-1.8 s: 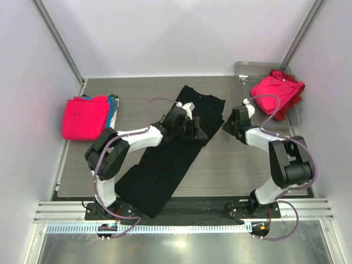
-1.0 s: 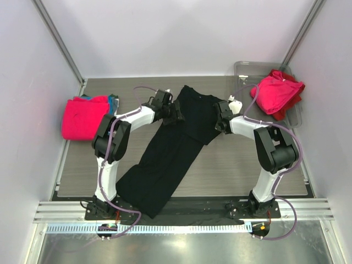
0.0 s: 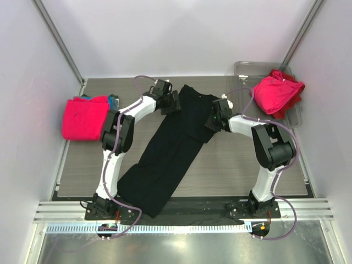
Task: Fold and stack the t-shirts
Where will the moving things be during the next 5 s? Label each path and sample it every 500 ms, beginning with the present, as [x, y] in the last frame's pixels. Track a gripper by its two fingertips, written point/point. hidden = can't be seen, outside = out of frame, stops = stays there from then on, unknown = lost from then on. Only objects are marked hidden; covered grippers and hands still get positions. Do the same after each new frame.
black t-shirt: [169, 150] [173, 137] [175, 132] [175, 132] [175, 132] [175, 132] [177, 133] [177, 133] [177, 131] [178, 121] [179, 115]
robot's left gripper: [172, 113]/[182, 111] [160, 102]/[167, 97] [143, 112]/[157, 102] [139, 159]/[155, 153] [141, 179]/[153, 174] [147, 183]/[156, 179] [150, 187]/[155, 184] [152, 191]/[152, 191] [155, 190]/[155, 190] [157, 159]/[157, 159] [156, 130]/[156, 130]
robot's right gripper: [205, 126]/[207, 127] [196, 101]/[199, 102] [199, 112]/[207, 114] [195, 163]/[202, 164] [189, 188]/[196, 188] [194, 192]/[194, 192] [197, 192]/[197, 192] [200, 192]/[200, 192] [197, 182]/[197, 182] [206, 155]/[206, 155] [201, 129]/[201, 129]

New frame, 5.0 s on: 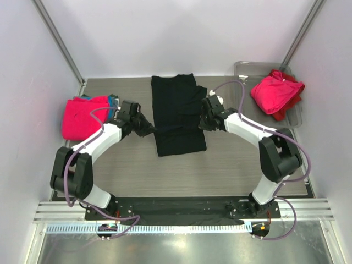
black t-shirt: [179, 115] [178, 111] [178, 110] [178, 110] [178, 110] [178, 113] [178, 117] [179, 125] [179, 128] [180, 125] [179, 123]
robot's left gripper: [156, 129]/[156, 129] [156, 114]/[157, 114] [149, 117]/[160, 105] [153, 145]/[164, 138] [155, 144]/[162, 139] [158, 144]/[161, 142] [160, 149]/[160, 149] [159, 158]/[159, 158] [158, 144]/[158, 144] [156, 124]/[156, 124] [154, 111]/[154, 111]
robot's right gripper: [201, 127]/[201, 127] [199, 114]/[199, 114] [195, 112]/[205, 115] [202, 137]/[208, 139] [202, 140]/[202, 140] [202, 141]/[202, 141] [204, 145]/[204, 145] [208, 149]/[208, 149] [203, 129]/[203, 129] [201, 112]/[201, 112] [199, 102]/[199, 102]

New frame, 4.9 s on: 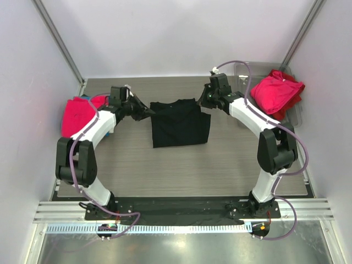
stack of folded pink, blue and white shirts: [89, 117] [89, 117] [89, 117] [89, 117] [89, 117] [89, 117] [93, 117] [100, 117] stops
robot's left gripper: [154, 113]/[154, 113] [153, 103]/[156, 98] [148, 109]/[160, 99] [149, 114]/[161, 107] [126, 111]/[138, 108] [111, 111]/[122, 112] [118, 115]/[118, 115] [135, 113]/[146, 113] [142, 113]/[157, 109] [148, 112]/[157, 107] [158, 106]/[158, 106]
robot's right gripper: [199, 104]/[199, 104] [192, 92]/[198, 95] [194, 95]/[204, 98] [194, 103]/[202, 105] [193, 104]/[200, 105] [192, 103]/[199, 105] [193, 104]/[199, 105] [192, 103]/[199, 105] [192, 103]/[198, 105] [190, 103]/[195, 104] [189, 104]/[189, 104]

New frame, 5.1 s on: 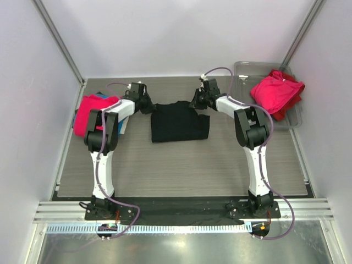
black t-shirt: [178, 123] [154, 130] [115, 133] [94, 124] [97, 117] [102, 112] [103, 108] stops
robot's left gripper: [156, 110]/[157, 110] [133, 112]/[133, 111] [81, 115]/[81, 115] [66, 101]/[67, 101] [70, 96]/[71, 96] [83, 94]/[83, 93] [93, 89]/[93, 89] [88, 88]/[94, 79] [84, 86]/[94, 73] [131, 106]/[148, 99] [146, 137]/[164, 135]
robot's right gripper: [189, 107]/[189, 107] [162, 116]/[163, 116] [124, 115]/[124, 115] [108, 115]/[108, 115] [115, 100]/[115, 100] [122, 95]/[122, 95] [129, 93]/[129, 93] [132, 91]/[138, 93] [138, 90]/[144, 90] [174, 117]/[184, 115] [199, 140]/[214, 139]

